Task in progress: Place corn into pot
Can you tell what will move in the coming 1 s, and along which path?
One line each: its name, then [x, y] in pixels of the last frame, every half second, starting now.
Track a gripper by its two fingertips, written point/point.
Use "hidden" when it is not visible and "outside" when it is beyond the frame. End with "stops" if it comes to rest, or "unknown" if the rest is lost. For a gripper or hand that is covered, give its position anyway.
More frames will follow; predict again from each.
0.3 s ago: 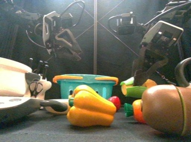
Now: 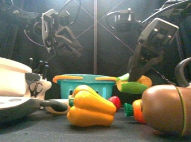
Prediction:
toy corn with green husk: [134, 84] [68, 51] [19, 42]
left gripper: [82, 48]/[80, 55] [66, 45]/[64, 53] [65, 50]/[64, 57]
right gripper: [131, 84]/[127, 79] [60, 48]/[60, 44] [7, 36]/[13, 34]

